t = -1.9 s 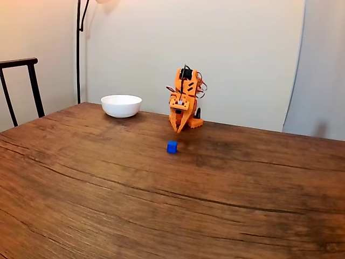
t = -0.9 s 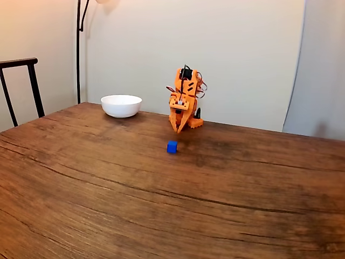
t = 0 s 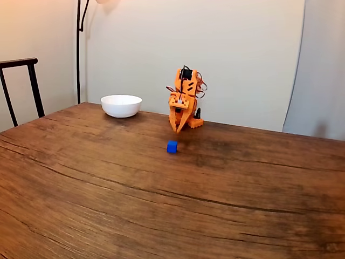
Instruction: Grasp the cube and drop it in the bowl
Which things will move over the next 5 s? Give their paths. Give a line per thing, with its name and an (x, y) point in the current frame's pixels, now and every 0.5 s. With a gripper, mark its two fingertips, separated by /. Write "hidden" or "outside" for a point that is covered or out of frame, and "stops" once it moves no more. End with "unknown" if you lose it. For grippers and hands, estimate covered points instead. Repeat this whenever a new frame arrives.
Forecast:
gripper: (174, 129)/(174, 129) (176, 111)/(176, 111) (177, 100)/(177, 100) (173, 100)/(173, 100) (172, 112)/(171, 111) (182, 128)/(178, 119) (186, 130)/(182, 119) (184, 145)/(180, 143) (182, 152)/(178, 154) (178, 153)/(172, 152) (178, 154)/(173, 154)

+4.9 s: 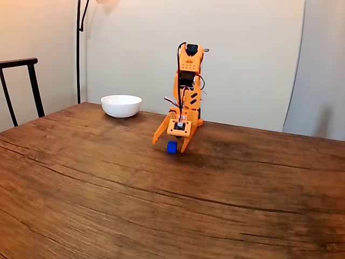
blue cube: (172, 147) (174, 147) (175, 145) (169, 132) (158, 108) (147, 91) (136, 74) (127, 90) (119, 106) hidden hidden
gripper: (178, 154)/(173, 154) (177, 155)/(175, 155) (177, 155)/(175, 155) (168, 141)/(165, 141) (157, 105)/(151, 102) (146, 80)/(141, 76) (127, 71)/(125, 68) (117, 88)/(116, 86) (119, 95)/(118, 90) (118, 85)/(114, 82) (144, 77)/(140, 73)

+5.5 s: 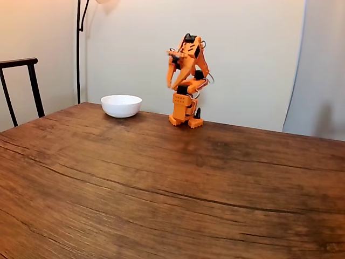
gripper: (167, 83)/(166, 82) (179, 89)/(179, 89) (182, 102)/(182, 102) (179, 116)/(179, 116) (175, 127)/(175, 127) stops

